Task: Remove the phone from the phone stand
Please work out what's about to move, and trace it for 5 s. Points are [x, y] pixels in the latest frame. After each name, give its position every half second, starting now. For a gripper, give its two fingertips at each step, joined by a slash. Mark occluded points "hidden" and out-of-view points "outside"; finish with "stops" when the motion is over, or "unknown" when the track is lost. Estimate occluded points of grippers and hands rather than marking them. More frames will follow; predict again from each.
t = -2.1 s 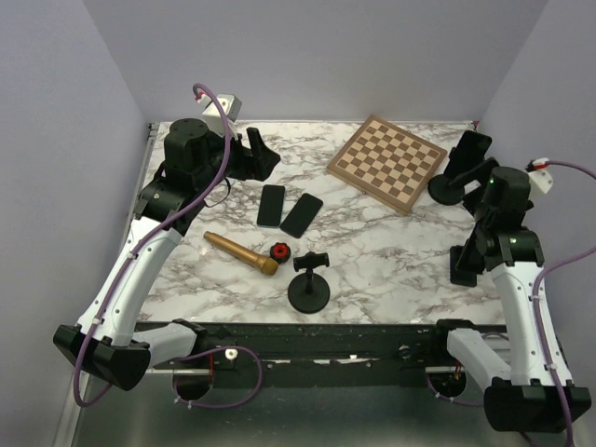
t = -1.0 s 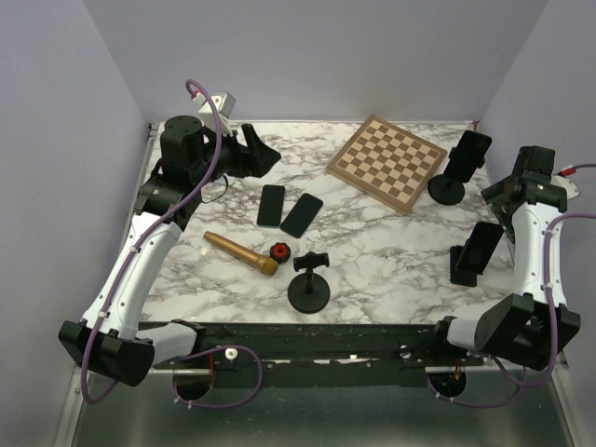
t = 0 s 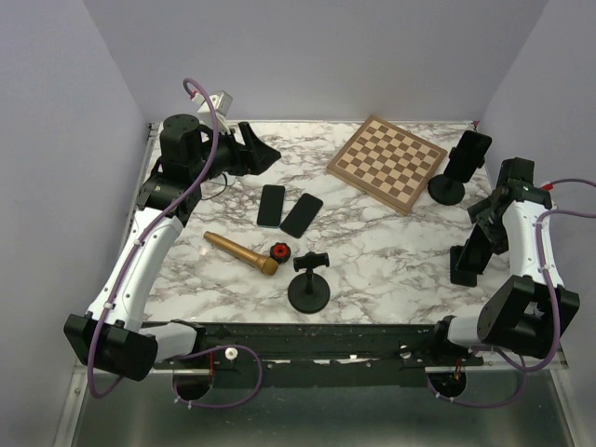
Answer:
black phone: [480, 248] [480, 248] [481, 247] [483, 247] [485, 225] [434, 203] [374, 211] [353, 226] [349, 229] hidden hidden
robot's right gripper: [477, 224]/[494, 250] [477, 228]/[492, 250] [482, 235]/[491, 248] [491, 243]/[491, 244] [501, 227]/[502, 228] [450, 185]/[451, 186] [360, 212]/[361, 212] [355, 219]/[356, 220] [352, 218]/[353, 218] [336, 211]/[337, 211] [326, 210]/[327, 209]

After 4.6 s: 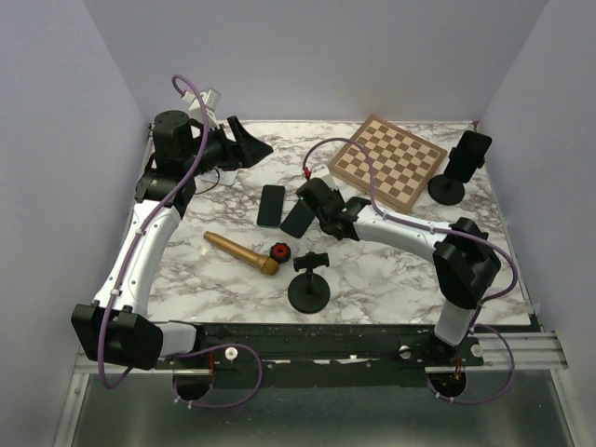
robot's right gripper: [336, 211]/[337, 210] [326, 210]/[327, 209] [322, 215]/[325, 211] [319, 233]/[328, 221] [317, 244]/[331, 225] [334, 212]/[365, 201] [391, 179]/[425, 188] [441, 154]/[471, 171] [457, 148]/[487, 164] [450, 144]/[483, 155] [454, 143]/[486, 153]

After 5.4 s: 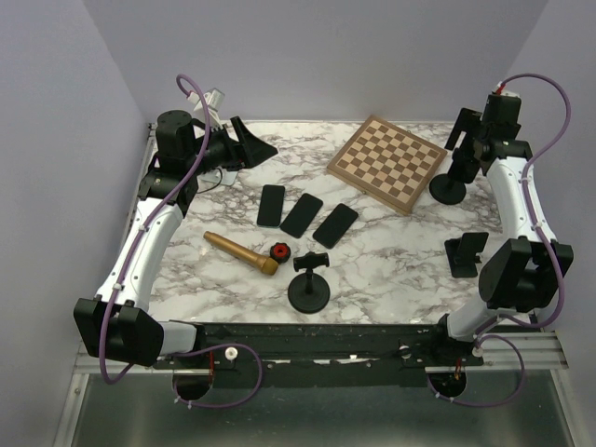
black phone: [469, 158] [469, 158] [469, 159] [468, 160] [458, 179] [434, 201] [428, 222] [431, 232] [433, 237] [431, 240] [429, 241]
black round-base clamp phone stand: [454, 179] [454, 179] [454, 179] [454, 180] [443, 197] [419, 219] [413, 237] [415, 245] [417, 250] [415, 252] [413, 254]
robot's left gripper: [260, 151]/[277, 149] [261, 151]/[277, 149] [261, 150]/[277, 149] [260, 150]/[276, 148] [260, 150]/[276, 148] [270, 155]/[286, 154] [300, 171]/[317, 177] [321, 204]/[337, 230] [352, 236]/[369, 265] [386, 230]/[404, 251] [399, 234]/[408, 246]
robot's right gripper: [455, 143]/[487, 154] [456, 143]/[489, 152] [459, 140]/[491, 151] [458, 143]/[484, 153] [459, 161]/[484, 174] [418, 187]/[445, 196] [418, 205]/[445, 216] [438, 221]/[464, 235] [427, 222]/[453, 235] [422, 226]/[449, 236] [420, 227]/[447, 236]

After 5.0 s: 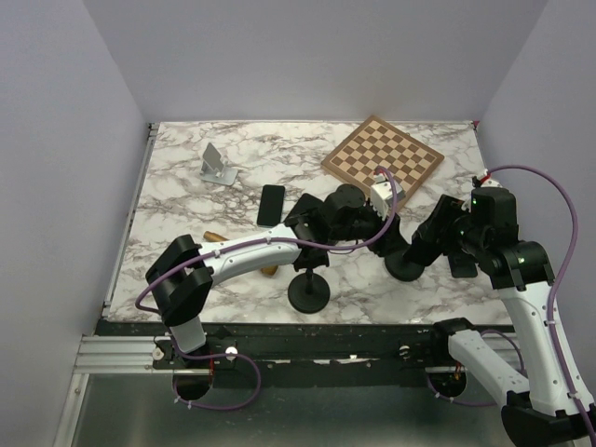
black phone: [429, 241] [429, 241] [429, 242] [427, 243] [426, 243] [425, 243] [424, 243] [423, 242] [421, 241] stops
black round-base clamp phone stand: [413, 254] [412, 254] [412, 255] [411, 256] [410, 256] [408, 256] [407, 257] [405, 257] [403, 259] stops
robot's left gripper: [399, 234]/[409, 246] [407, 230]/[420, 244] [414, 234]/[422, 243] [415, 237]/[419, 245] [416, 241]/[420, 247] [412, 242]/[416, 252] [414, 241]/[418, 249] [413, 241]/[415, 246] [408, 238]/[410, 240] [406, 237]/[407, 239] [403, 241]/[404, 243]
robot's right gripper: [420, 227]/[447, 236] [420, 227]/[447, 236] [419, 228]/[446, 236] [418, 229]/[444, 237] [416, 229]/[443, 237] [416, 229]/[442, 237] [415, 229]/[441, 237] [415, 229]/[441, 235] [414, 226]/[440, 232] [410, 228]/[436, 230] [405, 232]/[429, 231]

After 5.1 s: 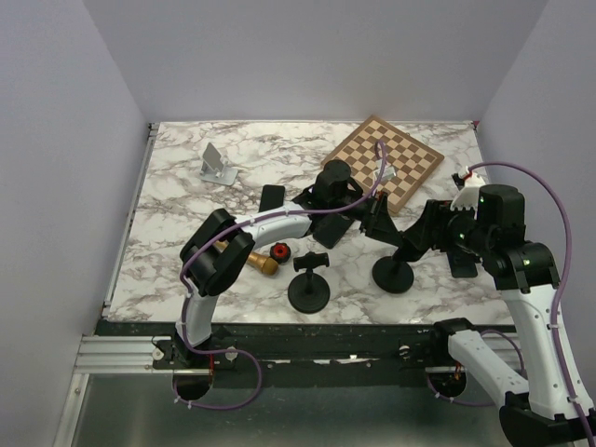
black phone: [416, 241] [415, 243] [414, 244] [414, 246] [409, 250] [396, 259] [400, 243] [400, 220] [382, 219] [371, 222] [360, 228]
black round-base clamp phone stand: [402, 264] [403, 267] [403, 270] [401, 273] [400, 277] [395, 282] [402, 286] stops
robot's left gripper: [403, 241]/[404, 243] [404, 244]/[404, 246] [403, 244]/[404, 246] [403, 244]/[404, 246] [402, 248]/[402, 250] [405, 243]/[405, 243] [399, 232]/[399, 232] [320, 176]/[334, 180] [228, 158]/[259, 167] [218, 169]/[250, 176] [214, 168]/[246, 174]
robot's right gripper: [405, 232]/[429, 231] [405, 235]/[429, 232] [403, 234]/[426, 230] [404, 235]/[427, 231] [401, 239]/[424, 234] [391, 245]/[407, 240] [401, 222]/[421, 224] [404, 198]/[424, 203] [380, 197]/[399, 208] [365, 205]/[385, 217] [355, 212]/[376, 225]

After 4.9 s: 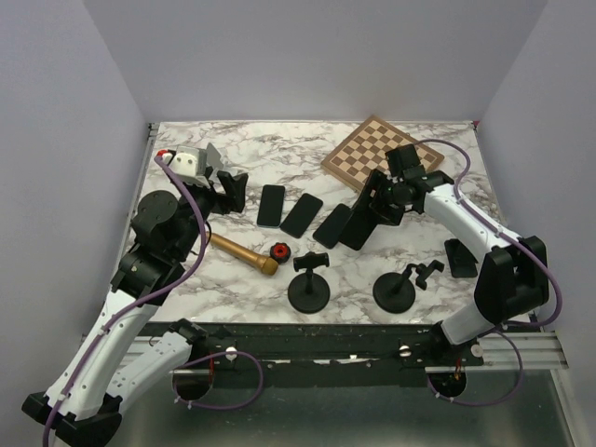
black phone: [359, 226] [361, 233] [361, 236] [366, 239] [364, 238] [361, 236] [358, 236] [353, 236] [348, 236] stops
robot's right gripper: [354, 209]/[375, 221] [357, 216]/[377, 230] [359, 219]/[378, 233] [364, 221]/[383, 235] [361, 220]/[380, 234] [358, 217]/[377, 232] [356, 216]/[376, 231] [353, 216]/[374, 231] [341, 218]/[363, 230] [356, 189]/[382, 201] [412, 167]/[440, 175]

